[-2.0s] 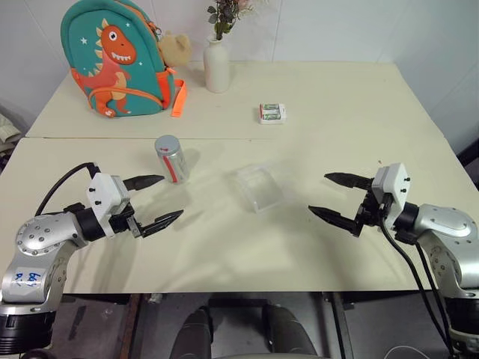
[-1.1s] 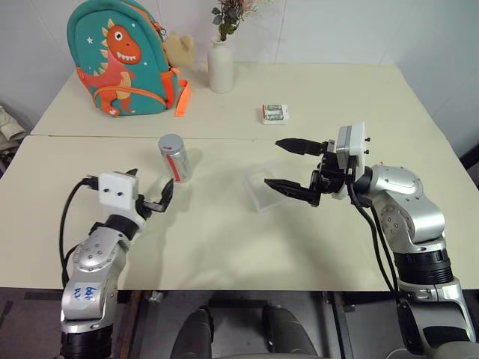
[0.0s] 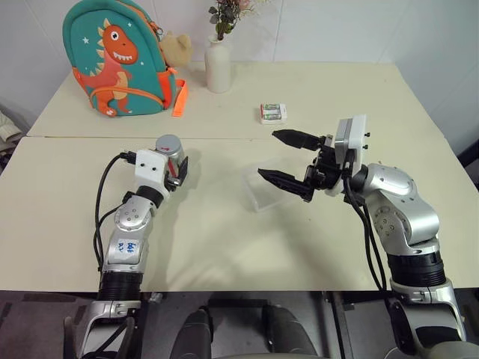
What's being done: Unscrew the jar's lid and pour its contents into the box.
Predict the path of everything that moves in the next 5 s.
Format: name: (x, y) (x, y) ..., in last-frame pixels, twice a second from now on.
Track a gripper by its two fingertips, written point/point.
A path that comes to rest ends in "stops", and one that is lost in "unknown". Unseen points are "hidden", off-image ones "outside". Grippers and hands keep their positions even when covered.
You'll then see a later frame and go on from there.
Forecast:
silver jar with red stripe: (173, 162) (182, 157) (225, 182) (236, 187) (235, 187) (235, 187) (242, 206) (237, 206) (229, 197) (227, 189) (225, 190)
gray lid with red arrow: (168, 145) (179, 141) (222, 167) (234, 170) (233, 169) (233, 170) (243, 191) (237, 189) (228, 181) (225, 172) (223, 173)
left gripper: (159, 152)/(188, 156) (168, 150)/(195, 153) (217, 171)/(233, 186) (228, 173)/(239, 194) (228, 173)/(241, 192) (228, 174)/(242, 191) (242, 190)/(250, 215) (239, 189)/(246, 214) (229, 182)/(238, 205) (224, 175)/(234, 198) (223, 175)/(233, 197)
right gripper: (272, 133)/(257, 171) (270, 136)/(257, 173) (228, 153)/(213, 190) (224, 152)/(207, 183) (223, 152)/(210, 179) (222, 153)/(213, 175) (220, 180)/(230, 212) (222, 168)/(235, 208) (217, 156)/(221, 196) (208, 150)/(204, 188) (229, 148)/(224, 182)

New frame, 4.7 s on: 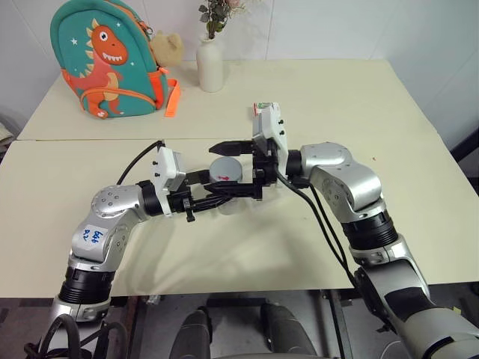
silver jar with red stripe: (228, 188) (224, 191) (222, 193) (223, 191) (224, 189) (223, 187) (223, 189) (222, 191) (222, 191) (220, 190) (216, 184)
gray lid with red arrow: (225, 171) (222, 174) (220, 176) (221, 174) (222, 172) (221, 169) (221, 172) (221, 173) (221, 174) (228, 135) (280, 135)
left gripper: (224, 174)/(234, 196) (222, 176)/(232, 197) (221, 177)/(232, 197) (222, 176)/(233, 196) (223, 174)/(234, 194) (222, 172)/(233, 192) (222, 174)/(233, 194) (222, 175)/(233, 195) (222, 176)/(232, 196) (219, 176)/(230, 195) (214, 171)/(226, 190)
right gripper: (208, 150)/(203, 187) (243, 147)/(238, 179) (248, 145)/(244, 178) (216, 146)/(211, 183) (210, 147)/(205, 183) (226, 146)/(222, 181) (239, 144)/(237, 178) (222, 147)/(221, 184) (208, 153)/(207, 191) (215, 119)/(215, 147) (274, 123)/(266, 140)

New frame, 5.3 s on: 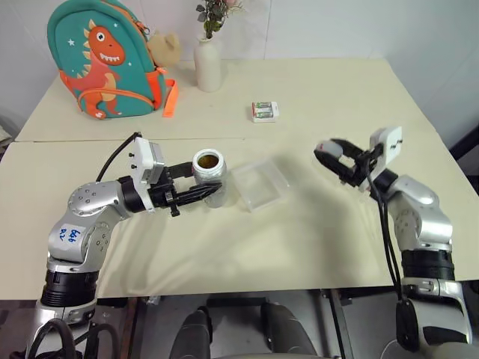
silver jar with red stripe: (212, 178) (213, 179) (208, 178) (205, 165) (213, 153) (250, 96) (263, 116) (257, 129) (237, 139) (238, 117) (257, 83)
gray lid with red arrow: (329, 150) (321, 188) (320, 189) (320, 189) (320, 189) (323, 190) (323, 190) (322, 189) (320, 187) (322, 187) (325, 188)
left gripper: (210, 166)/(222, 185) (212, 167)/(224, 185) (207, 166)/(218, 184) (205, 155)/(216, 172) (207, 144)/(225, 161) (244, 94)/(264, 91) (262, 118)/(276, 120) (255, 129)/(269, 135) (231, 131)/(248, 142) (231, 110)/(250, 115) (254, 84)/(273, 80)
right gripper: (330, 139)/(314, 151) (324, 175)/(308, 186) (322, 135)/(305, 165) (313, 140)/(305, 178) (329, 154)/(319, 185) (326, 156)/(312, 184) (323, 157)/(308, 182) (322, 156)/(306, 181) (321, 158)/(306, 184) (321, 162)/(306, 188) (319, 163)/(304, 188)

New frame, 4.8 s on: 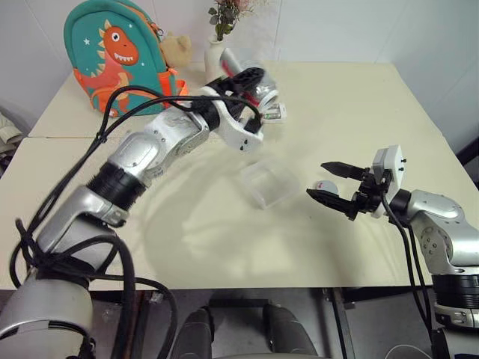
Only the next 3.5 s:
silver jar with red stripe: (249, 79) (271, 89) (239, 101) (155, 128) (108, 158) (102, 170) stops
left gripper: (242, 77)/(264, 71) (270, 94)/(287, 92) (236, 101)/(251, 108) (144, 122)/(165, 128) (94, 153)/(120, 154) (86, 173)/(123, 175) (95, 184)/(132, 196) (129, 180)/(158, 207)
right gripper: (320, 165)/(306, 190) (316, 161)/(302, 185) (310, 160)/(297, 185) (294, 164)/(286, 194) (282, 160)/(277, 195) (281, 158)/(277, 194) (292, 158)/(287, 193) (311, 156)/(302, 191)

